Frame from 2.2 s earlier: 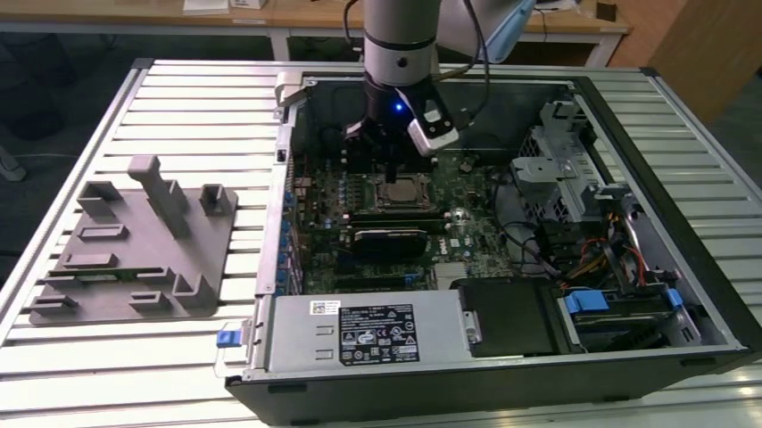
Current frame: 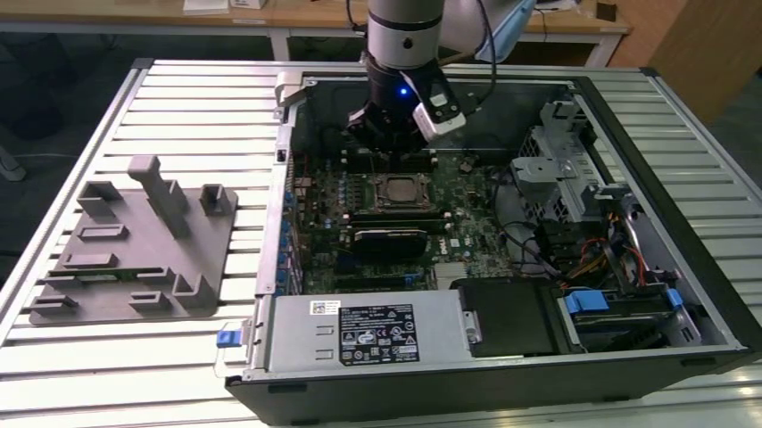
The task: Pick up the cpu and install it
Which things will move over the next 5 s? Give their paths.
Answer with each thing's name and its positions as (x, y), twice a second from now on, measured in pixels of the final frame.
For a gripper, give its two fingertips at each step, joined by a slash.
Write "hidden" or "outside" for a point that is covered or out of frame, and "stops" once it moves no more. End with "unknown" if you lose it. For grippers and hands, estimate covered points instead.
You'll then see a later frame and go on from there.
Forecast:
gripper: (394, 173)/(393, 173) (402, 173)/(402, 173) (409, 173)/(408, 173) (409, 173)/(408, 173) (409, 173)/(409, 173) (409, 173)/(409, 173) (408, 173)/(407, 173) (402, 173)/(402, 173) (394, 173)/(394, 173) (385, 173)/(385, 173) (376, 173)/(375, 173)

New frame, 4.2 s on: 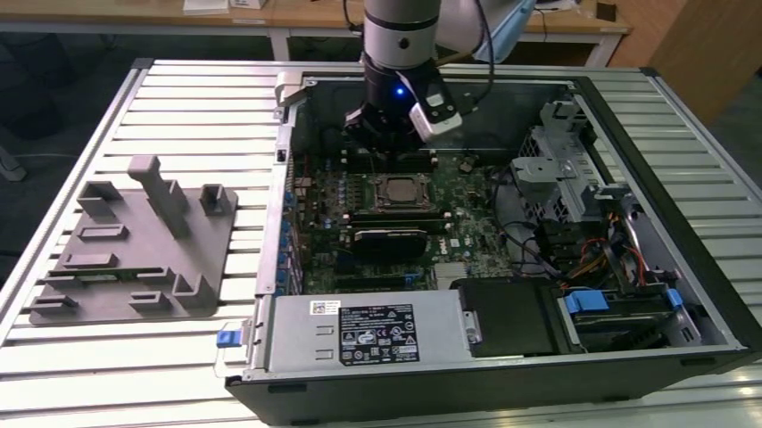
gripper: (391, 173)/(390, 173) (381, 173)/(381, 173) (372, 173)/(372, 173) (365, 174)/(365, 174) (364, 171)/(363, 171) (363, 167)/(363, 167) (363, 166)/(363, 166) (363, 164)/(363, 164) (363, 159)/(362, 159) stops

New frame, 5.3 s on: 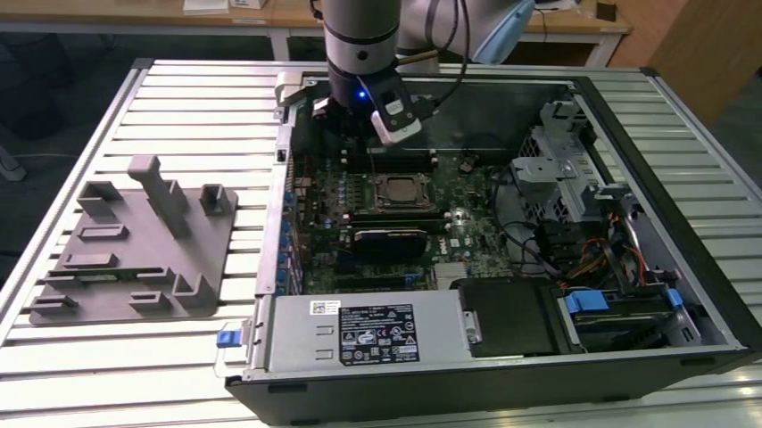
metal CPU socket lever: (371, 160) (377, 162) (383, 164) (389, 165) stops
gripper: (362, 152)/(362, 152) (363, 152)/(363, 152) (368, 152)/(368, 152) (381, 152)/(381, 152) (386, 152)/(385, 152) (386, 152)/(385, 152) (386, 152)/(386, 152) (387, 153)/(386, 153) (389, 155)/(389, 155) (392, 157)/(391, 157) (394, 159)/(394, 159)

